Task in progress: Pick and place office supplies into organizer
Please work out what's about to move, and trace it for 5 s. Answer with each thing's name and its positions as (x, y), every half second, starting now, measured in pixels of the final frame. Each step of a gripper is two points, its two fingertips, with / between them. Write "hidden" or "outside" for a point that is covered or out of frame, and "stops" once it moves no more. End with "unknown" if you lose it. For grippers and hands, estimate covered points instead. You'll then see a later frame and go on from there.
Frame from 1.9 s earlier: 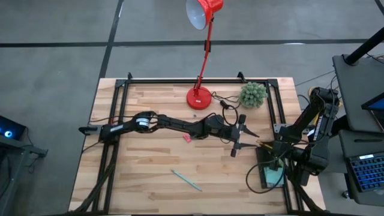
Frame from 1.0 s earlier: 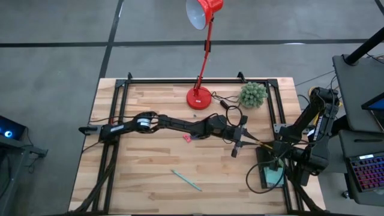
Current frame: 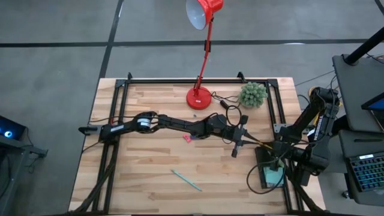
robot's right gripper: (260, 144)/(260, 144) (260, 145)/(260, 144) (262, 148)/(263, 145) (264, 150)/(265, 146) (264, 152)/(266, 145) (264, 152)/(266, 143) (264, 148)/(266, 140) (267, 145)/(268, 137) (268, 141)/(268, 132) (268, 137)/(268, 128) (268, 137)/(268, 128)

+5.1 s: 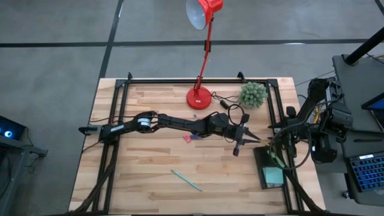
yellow pencil: (269, 145) (272, 148) (277, 151) (277, 151) (277, 151) (277, 151) (277, 151) hidden hidden (277, 151) (277, 151)
robot's left gripper: (262, 139)/(261, 140) (262, 138)/(261, 141) (262, 138)/(261, 141) (244, 141)/(243, 143) (211, 130)/(211, 132) (198, 124)/(198, 126) (194, 124)/(194, 126) (179, 121)/(179, 123) (168, 120)/(168, 123) (164, 122)/(164, 124) (164, 121)/(164, 123)
robot's right gripper: (268, 137)/(268, 128) (268, 137)/(268, 128) (267, 137)/(267, 127) (262, 136)/(264, 126) (255, 135)/(258, 126) (253, 135)/(256, 126) (242, 151)/(242, 141) (225, 156)/(225, 145) (202, 170)/(203, 161) (195, 174)/(198, 165) (185, 178)/(188, 170)

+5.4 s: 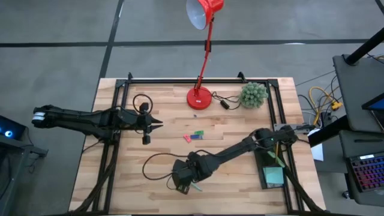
robot's right gripper: (180, 177)/(183, 169) (180, 177)/(183, 170) (181, 179)/(184, 172) (184, 181)/(187, 174) (189, 184)/(191, 177) (195, 186)/(197, 179) (202, 185)/(203, 177) (206, 185)/(207, 177) (210, 182)/(210, 174) (203, 183)/(203, 175) (199, 184)/(200, 176)

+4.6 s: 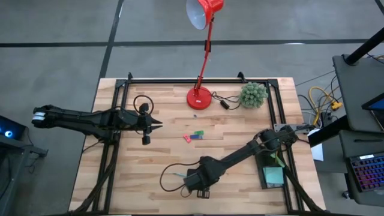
teal pen: (190, 178) (190, 178) (190, 177) (194, 175) (202, 172) (209, 166) (210, 165) (207, 163) stops
robot's right gripper: (202, 183)/(202, 175) (199, 183)/(200, 175) (201, 177)/(201, 177) (204, 175)/(204, 175) (205, 168)/(205, 168) (207, 160)/(207, 160) (197, 162)/(199, 159) (191, 161)/(195, 154) (192, 164)/(194, 157) (195, 163)/(196, 157) (199, 160)/(200, 159)

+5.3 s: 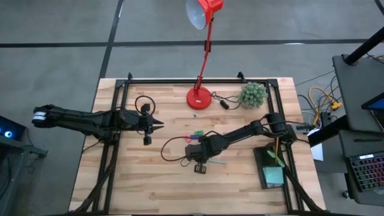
teal pen: (209, 160) (210, 158) (214, 154) (226, 146) (248, 145) (257, 144) (266, 139) (272, 138) (270, 141) (269, 143) (268, 145)
robot's right gripper: (200, 160)/(200, 160) (199, 161)/(199, 160) (200, 150)/(200, 150) (211, 141)/(211, 141) (238, 138)/(238, 138) (247, 138)/(247, 138) (258, 127)/(258, 127) (263, 131)/(263, 131) (260, 135)/(260, 134) (261, 139)/(261, 138) (261, 139)/(261, 139)

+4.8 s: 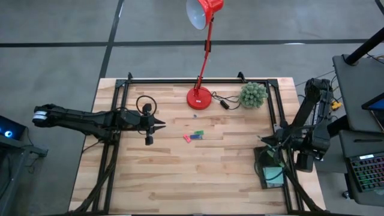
teal pen: (269, 145) (268, 144) (268, 144) (268, 144) (268, 143) (269, 142) (273, 146) hidden hidden hidden (278, 150)
robot's right gripper: (261, 139)/(261, 139) (261, 139)/(261, 138) (260, 137)/(260, 137) (262, 138)/(262, 138) (263, 139)/(263, 139) (261, 140)/(261, 139) (255, 144)/(257, 135) (250, 138)/(255, 131) (251, 138)/(256, 130) (252, 136)/(258, 129) (255, 134)/(261, 127)

